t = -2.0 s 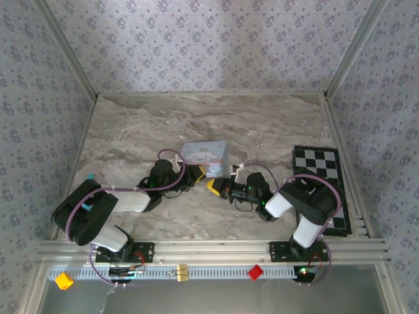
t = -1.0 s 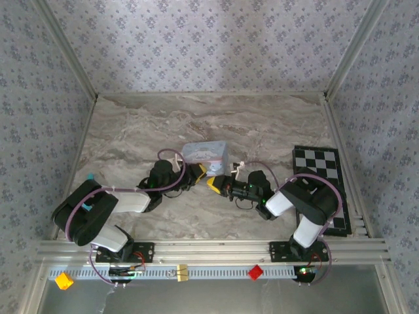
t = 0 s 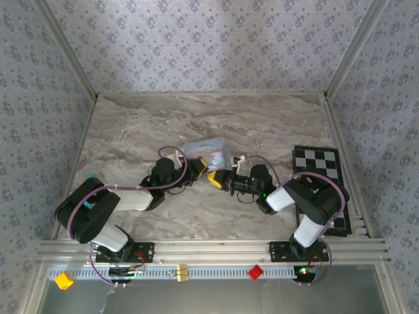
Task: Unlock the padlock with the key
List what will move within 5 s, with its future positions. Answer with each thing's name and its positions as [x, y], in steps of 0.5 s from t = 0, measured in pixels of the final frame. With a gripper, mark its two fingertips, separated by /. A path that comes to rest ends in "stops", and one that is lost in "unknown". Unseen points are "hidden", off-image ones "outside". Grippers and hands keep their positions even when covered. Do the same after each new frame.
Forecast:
robot's left gripper: [207, 166]/[208, 165] [209, 168]/[210, 166] [209, 166]/[209, 164] [210, 165]/[211, 164] [211, 165]/[212, 164] [211, 165]/[212, 164] [209, 167]/[210, 165] [209, 167]/[210, 165] [211, 165]/[211, 164] [214, 165]/[215, 163] [216, 169]/[217, 167]
robot's right gripper: [209, 176]/[209, 176] [214, 175]/[214, 175] [210, 175]/[210, 175] [213, 174]/[213, 174] [215, 173]/[215, 173] [215, 173]/[215, 173] [215, 174]/[215, 174] [213, 175]/[213, 175] [215, 172]/[215, 172] [212, 173]/[212, 173] [217, 177]/[217, 177]

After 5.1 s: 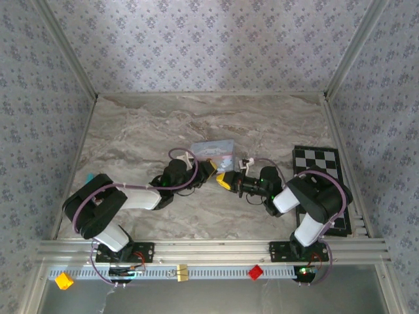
light blue tin box: [213, 158] [210, 158] [207, 158] [205, 158] [205, 158] [204, 158] [206, 158] [209, 160] [210, 162] [205, 162] [204, 163]
small black padlock: [215, 169] [213, 171] [210, 172] [209, 172] [209, 173] [209, 173] [211, 173] [214, 175] [209, 177] [203, 180] [203, 181]
small silver key: [217, 177] [217, 176] [216, 176] [215, 177] [215, 178] [214, 179] [216, 178] [217, 180] [212, 185] [206, 188] [205, 189]
robot's left gripper: [216, 169]/[217, 167] [214, 169]/[215, 168] [211, 169]/[213, 168] [210, 172]/[212, 170] [209, 172]/[210, 171] [209, 173]/[210, 171] [210, 173]/[212, 171] [215, 174]/[216, 173] [212, 176]/[213, 175] [202, 179]/[204, 178] [202, 181]/[204, 179]
robot's right gripper: [218, 177]/[218, 177] [218, 176]/[218, 176] [217, 175]/[217, 175] [218, 173]/[218, 173] [216, 176]/[216, 176] [216, 179]/[216, 179] [216, 179]/[216, 180] [218, 178]/[218, 178] [224, 174]/[230, 181] [226, 194]/[239, 185] [215, 206]/[223, 191]

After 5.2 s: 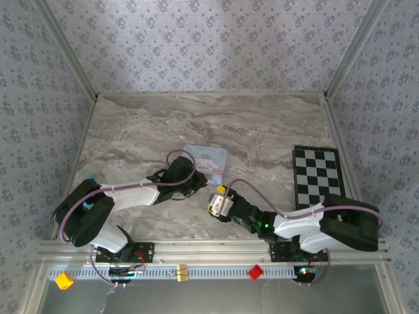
light blue tin box: [205, 164] [207, 164] [208, 165] [209, 165] [209, 164] [210, 163] [211, 162] [212, 161] [217, 160] [225, 158] [227, 158]
small black padlock: [204, 181] [206, 182] [208, 182] [209, 182] [210, 183] [211, 183] [213, 184] [217, 184] [223, 183] [232, 180] [235, 179]
small silver key: [206, 189] [208, 189] [210, 189] [211, 189] [212, 190] [213, 191] [216, 191] [218, 192] [224, 190] [231, 188] [233, 187]
robot's left gripper: [204, 183]/[206, 181] [208, 183]/[209, 182] [208, 183]/[210, 181] [209, 182]/[211, 180] [210, 179]/[212, 177] [208, 183]/[211, 181] [195, 183]/[205, 174] [184, 162]/[202, 157] [193, 170]/[209, 167] [207, 177]/[223, 174] [203, 170]/[220, 165]
robot's right gripper: [210, 202]/[218, 189] [209, 195]/[215, 187] [210, 191]/[213, 187] [211, 187]/[211, 187] [213, 185]/[213, 185] [211, 190]/[212, 190] [219, 191]/[219, 191] [219, 191]/[220, 191] [225, 187]/[225, 187] [234, 184]/[234, 184] [235, 185]/[235, 185]

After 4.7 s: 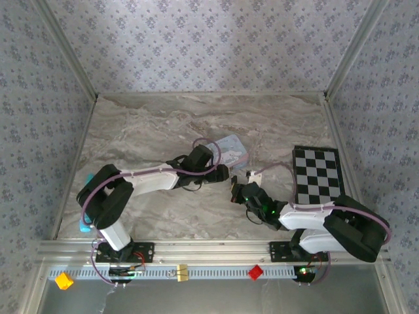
small black padlock: [234, 179] [236, 179] [244, 173] [244, 174] [243, 175] [241, 174] [239, 173] [236, 171] [235, 173] [236, 175] [240, 172]
small silver key: [232, 187] [234, 186] [241, 182] [242, 183] [242, 183] [240, 182] [238, 181] [234, 179] [233, 181] [233, 182] [236, 178]
robot's left gripper: [210, 177]/[226, 174] [200, 168]/[216, 162] [207, 168]/[222, 163] [210, 170]/[225, 165] [209, 170]/[224, 165] [209, 170]/[224, 165] stops
robot's right gripper: [235, 185]/[235, 185] [236, 185]/[237, 185] [244, 179]/[244, 179] [245, 179]/[245, 179] [244, 183]/[247, 185] [245, 178]/[252, 180] [240, 174]/[247, 175] [236, 170]/[240, 171] [235, 173]/[236, 173] [241, 172]/[241, 172] [247, 169]/[247, 169]

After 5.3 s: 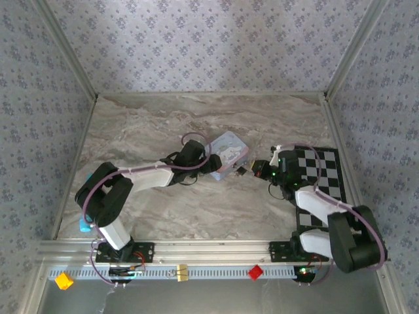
light blue tin box: [227, 156] [228, 139] [223, 127] [220, 122] stops
robot's left gripper: [203, 168]/[218, 163] [206, 148]/[221, 145] [202, 134]/[218, 133] [194, 128]/[211, 127] [148, 129]/[174, 128] [102, 156]/[127, 147] [106, 159]/[129, 153] [116, 153]/[140, 151] [113, 154]/[136, 150] stops
robot's right gripper: [253, 165]/[253, 165] [256, 175]/[261, 176] [261, 178]/[269, 180] [263, 181]/[272, 184] [271, 172]/[283, 177] [282, 157]/[302, 166] [286, 153]/[309, 159] [279, 155]/[303, 156] [275, 153]/[298, 151] [281, 149]/[303, 150] [284, 148]/[306, 151]

